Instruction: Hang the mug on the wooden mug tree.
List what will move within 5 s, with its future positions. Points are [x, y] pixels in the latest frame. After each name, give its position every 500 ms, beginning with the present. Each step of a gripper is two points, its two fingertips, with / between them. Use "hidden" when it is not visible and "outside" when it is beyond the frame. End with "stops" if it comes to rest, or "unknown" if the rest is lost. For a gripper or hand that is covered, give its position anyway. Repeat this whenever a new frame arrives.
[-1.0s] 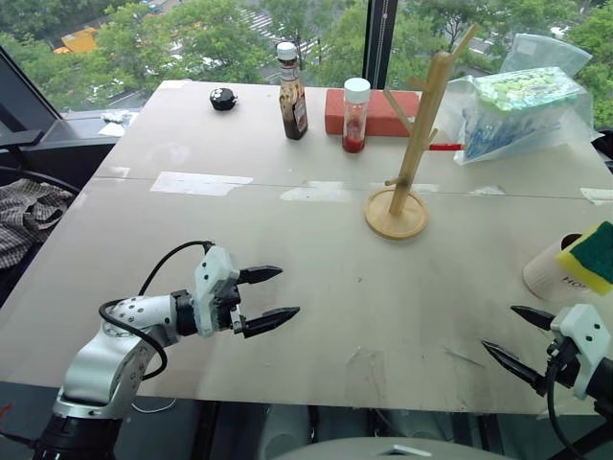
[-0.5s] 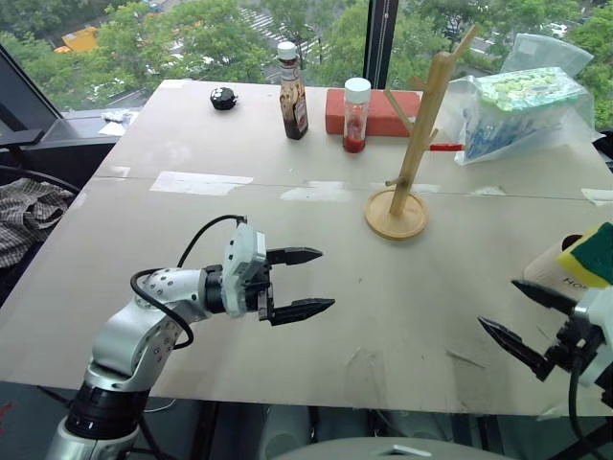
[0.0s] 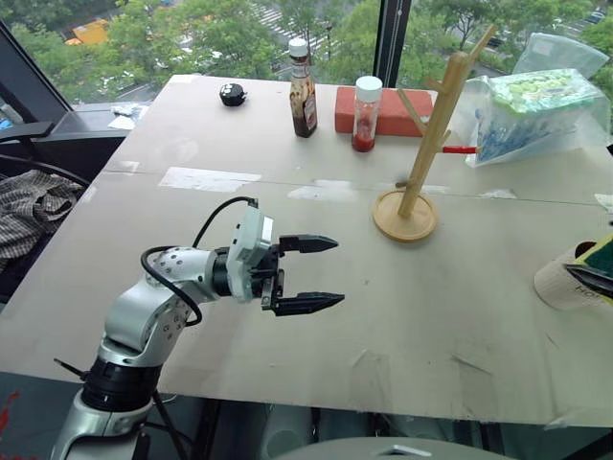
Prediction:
yellow and green sponge: [601, 264] [598, 256] [596, 246] hidden [611, 240] [610, 237] [610, 237] hidden hidden hidden [606, 246]
pale pink mug: [573, 274] [573, 274] [573, 274] [572, 270] [572, 267] [570, 264] [569, 264] [552, 249] [523, 225] [494, 201] [455, 166]
wooden mug tree: [426, 152] [425, 152] [423, 152] [419, 149] [417, 149] [412, 148] [412, 148] [410, 147] [406, 146] [401, 146] [411, 140]
left gripper: [338, 243]/[345, 296] [340, 246]/[343, 301] [339, 249]/[341, 306] [341, 248]/[345, 304] [343, 250]/[351, 306] [358, 247]/[361, 304] [363, 251]/[363, 308] [349, 253]/[351, 308] [331, 249]/[336, 302] [312, 245]/[322, 295] [299, 241]/[316, 290]
right gripper: [580, 257]/[564, 265] [604, 257]/[591, 269] [611, 244]/[603, 260] outside outside outside [598, 279]/[583, 289] [578, 257]/[568, 267] [549, 220]/[543, 230] [520, 182]/[518, 193] [470, 131]/[469, 140]

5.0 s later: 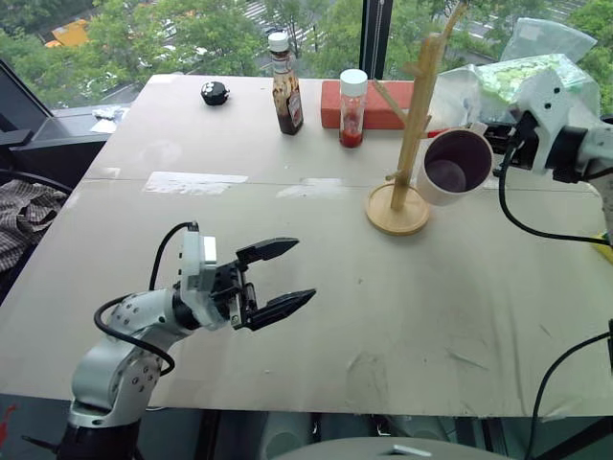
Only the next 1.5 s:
pale pink mug: [455, 166] [454, 175] [438, 179] [427, 188]
left gripper: [299, 241]/[316, 290] [303, 238]/[328, 286] [302, 238]/[328, 285] [306, 229]/[334, 272]
right gripper: [470, 131]/[469, 140] [466, 134]/[466, 143] [447, 139]/[446, 147] [480, 156]/[467, 180]

